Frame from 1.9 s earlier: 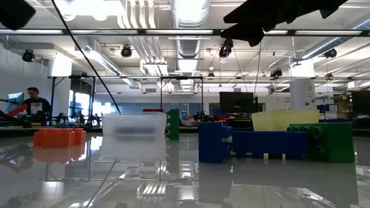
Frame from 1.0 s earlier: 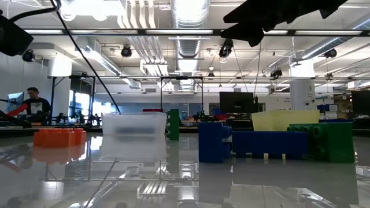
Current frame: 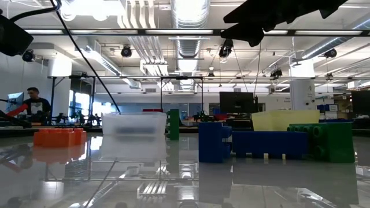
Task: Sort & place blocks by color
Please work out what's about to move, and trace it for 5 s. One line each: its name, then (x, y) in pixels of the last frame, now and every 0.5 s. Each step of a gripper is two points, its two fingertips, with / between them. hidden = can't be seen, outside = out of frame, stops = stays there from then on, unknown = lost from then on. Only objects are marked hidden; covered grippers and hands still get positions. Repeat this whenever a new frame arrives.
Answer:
green building brick: (173, 124) (173, 124) (173, 124) (173, 124) (173, 124) (173, 124) (173, 124) (174, 124) (175, 124) (177, 118) (187, 87)
robot's left gripper: outside outside outside (14, 34)/(23, 14) (90, 79)/(95, 72) (169, 84)/(168, 83) (161, 105)/(165, 106) (165, 113)/(170, 114) (175, 114)/(183, 114) (182, 118)/(188, 118) (194, 95)/(198, 91)
robot's right gripper: (225, 21)/(222, 34) (226, 22)/(223, 35) (226, 22)/(223, 35) (226, 22)/(223, 35) (227, 25)/(224, 38) (226, 38)/(223, 50) (224, 41)/(222, 52) (223, 41)/(221, 53) (223, 41)/(222, 53) (223, 40)/(222, 53) (229, 46)/(226, 59)

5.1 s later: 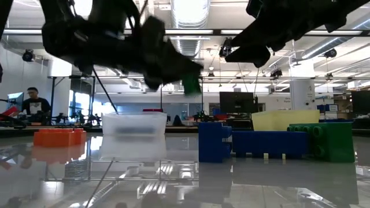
green building brick: (189, 80) (183, 55) (181, 39) (182, 39) (183, 39) (194, 58) (244, 90) hidden hidden hidden hidden
robot's left gripper: (198, 75)/(201, 69) (187, 31)/(191, 24) (185, 33)/(189, 26) (186, 31)/(190, 24) (185, 33)/(190, 25) (177, 35)/(184, 22) (165, 24)/(171, 9) (165, 26)/(171, 11) (159, 49)/(165, 33) (160, 36)/(164, 13) (160, 2)/outside
robot's right gripper: (231, 45)/(227, 58) (198, 43)/(203, 53) (189, 39)/(196, 46) (178, 44)/(185, 47) (181, 46)/(185, 48) (196, 67)/(199, 67) (251, 94)/(255, 93) (275, 114)/(285, 111) (265, 97)/(277, 96) (251, 67)/(254, 73) (237, 37)/(227, 49)

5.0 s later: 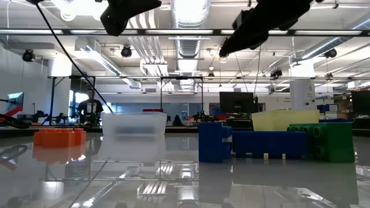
blue building brick: (214, 142) (214, 142) (206, 142) (191, 140) (177, 138) (168, 136) (168, 136) (168, 136) (179, 112) (193, 63) (197, 38)
robot's left gripper: (160, 2)/outside outside outside outside outside outside outside outside (161, 1)/outside (171, 37)/(171, 20) (186, 36)/(192, 20)
robot's right gripper: (237, 37)/(227, 49) (237, 87)/(205, 89) (219, 124)/(193, 121) (192, 121)/(189, 120) (188, 113)/(186, 113) (173, 109)/(178, 110) (173, 119)/(181, 121) (167, 139)/(175, 139) (178, 128)/(181, 127) (194, 46)/(195, 50) (196, 36)/(196, 42)

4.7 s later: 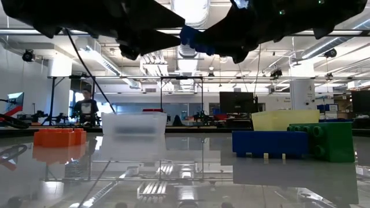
blue building brick: (198, 40) (197, 36) (197, 34) (177, 54) (157, 74) (140, 93) (132, 105) (123, 116) (117, 123) stops
robot's left gripper: (180, 42)/(184, 25) (188, 35)/(195, 18) (191, 32)/(194, 15) (192, 29)/(193, 20) (187, 44)/(190, 38) (130, 89)/(136, 88) (120, 107)/(128, 108) (125, 97)/(133, 97) (143, 66)/(150, 61) (165, 30)/(170, 17) (167, 30)/(172, 16)
robot's right gripper: (196, 42)/(197, 47) (196, 34)/(195, 40) (196, 35)/(195, 40) (195, 31)/(195, 38) (201, 37)/(203, 47) (219, 46)/(223, 54) (219, 50)/(223, 57) (220, 44)/(223, 56) (229, 33)/(228, 46) (291, 43)/(274, 58) (311, 64)/(279, 69)

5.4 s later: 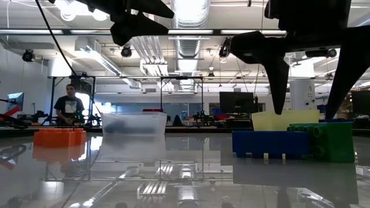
green building brick: (323, 142) (323, 142) (317, 141) (293, 99) (246, 75) (265, 98) hidden hidden hidden hidden hidden
blue building brick: (270, 144) (270, 144) (260, 143) stops
robot's left gripper: (167, 30)/(172, 16) (167, 30)/(171, 16) (167, 30)/(171, 16) (167, 30)/(172, 16) (168, 28)/(172, 15) (168, 28)/(172, 14) (168, 27)/(173, 14) (168, 28)/(172, 14) (169, 32)/(174, 19) (169, 38)/(175, 24) (171, 29)/(176, 12)
robot's right gripper: (325, 114)/(282, 109) (329, 133)/(284, 129) (315, 133)/(300, 132) (317, 101)/(305, 102) (257, 75)/(255, 74) (272, 94)/(273, 94) (279, 113)/(281, 112) (276, 108)/(280, 106) (260, 73)/(263, 74) (246, 48)/(246, 53) (249, 16)/(243, 27)

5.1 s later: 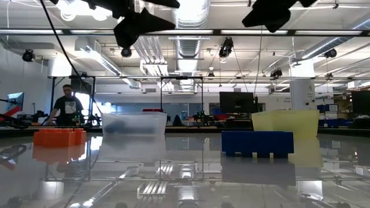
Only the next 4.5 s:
blue building brick: (258, 143) (258, 143) (258, 143) (258, 143) (258, 143) (258, 143) (229, 125) (186, 63) (154, 71) (137, 90)
robot's left gripper: (173, 26)/(177, 8) (217, 36)/(224, 15) (233, 106)/(238, 107) (244, 108)/(251, 106) (240, 117)/(251, 116) (249, 140)/(260, 144) (229, 125)/(232, 126) (187, 68)/(187, 66) (152, 68)/(155, 69) (125, 99)/(129, 101)
robot's right gripper: (253, 12)/(245, 24) (298, 33)/(280, 45) (307, 23)/(286, 36) (305, 25)/(285, 37) (302, 28)/(283, 38) (284, 48)/(272, 51) (248, 16)/(236, 18) (237, 23)/(230, 25) (250, 0)/(245, 4) outside/(246, 3)

